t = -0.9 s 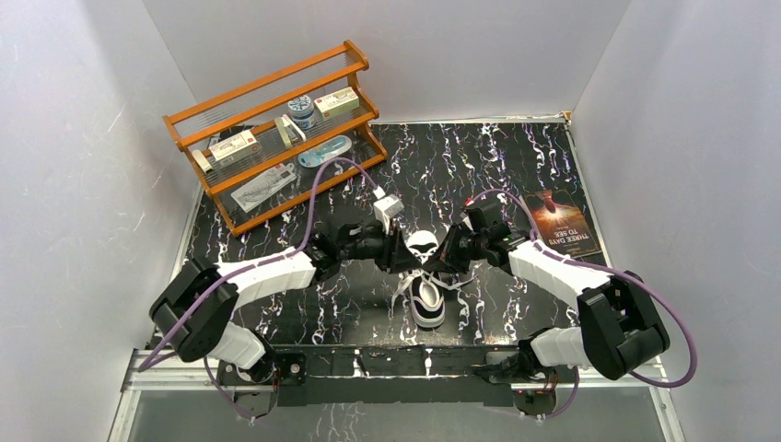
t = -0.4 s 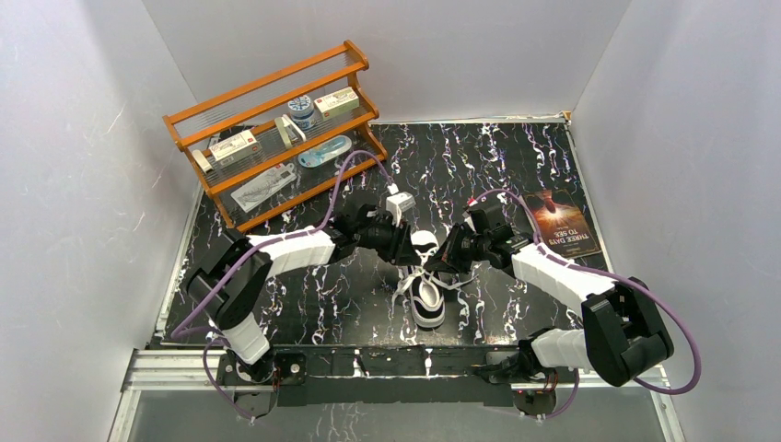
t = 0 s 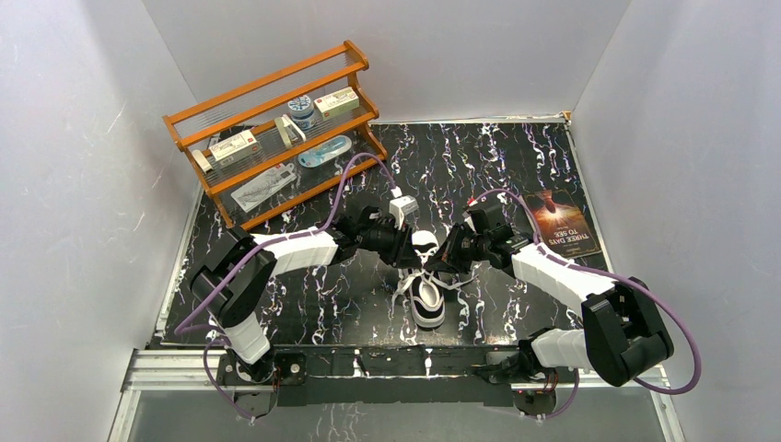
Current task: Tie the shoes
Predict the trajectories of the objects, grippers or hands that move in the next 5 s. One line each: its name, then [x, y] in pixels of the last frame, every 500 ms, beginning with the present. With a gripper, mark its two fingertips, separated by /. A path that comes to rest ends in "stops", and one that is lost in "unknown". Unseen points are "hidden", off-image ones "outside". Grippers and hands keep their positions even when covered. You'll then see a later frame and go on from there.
robot's left gripper: [419, 263]/[422, 266] [419, 268]/[420, 268] [422, 262]/[423, 262] [426, 255]/[427, 255] [424, 258]/[424, 258] [424, 258]/[425, 258] [425, 258]/[425, 258] [424, 257]/[425, 258] [407, 260]/[413, 262] [404, 269]/[414, 276] [407, 267]/[415, 273]
robot's right gripper: [426, 265]/[426, 265] [426, 265]/[426, 265] [429, 268]/[430, 269] [427, 249]/[436, 249] [424, 252]/[431, 254] [423, 255]/[426, 257] stops

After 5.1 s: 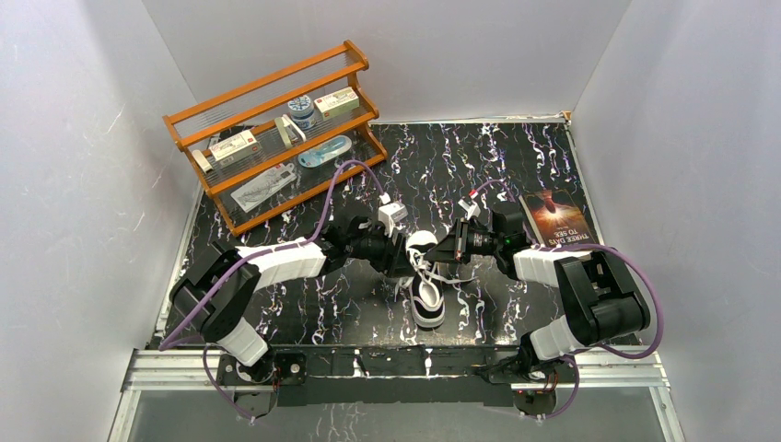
robot's left gripper: [406, 265]/[415, 272] [412, 273]/[418, 278] [414, 281]/[415, 281] [415, 282]/[416, 282] [414, 284]/[415, 284] [413, 285]/[413, 285] [407, 290]/[408, 290] [404, 292]/[407, 293] [391, 273]/[404, 281] [369, 183]/[397, 198] [249, 72]/[299, 70]
robot's right gripper: [424, 255]/[424, 255] [424, 254]/[424, 254] [424, 253]/[424, 253] [439, 245]/[439, 245] [456, 258]/[456, 258] [464, 260]/[464, 260] [467, 261]/[467, 261] [467, 262]/[467, 262] [458, 241]/[477, 243] [466, 196]/[499, 197] [555, 128]/[605, 132]

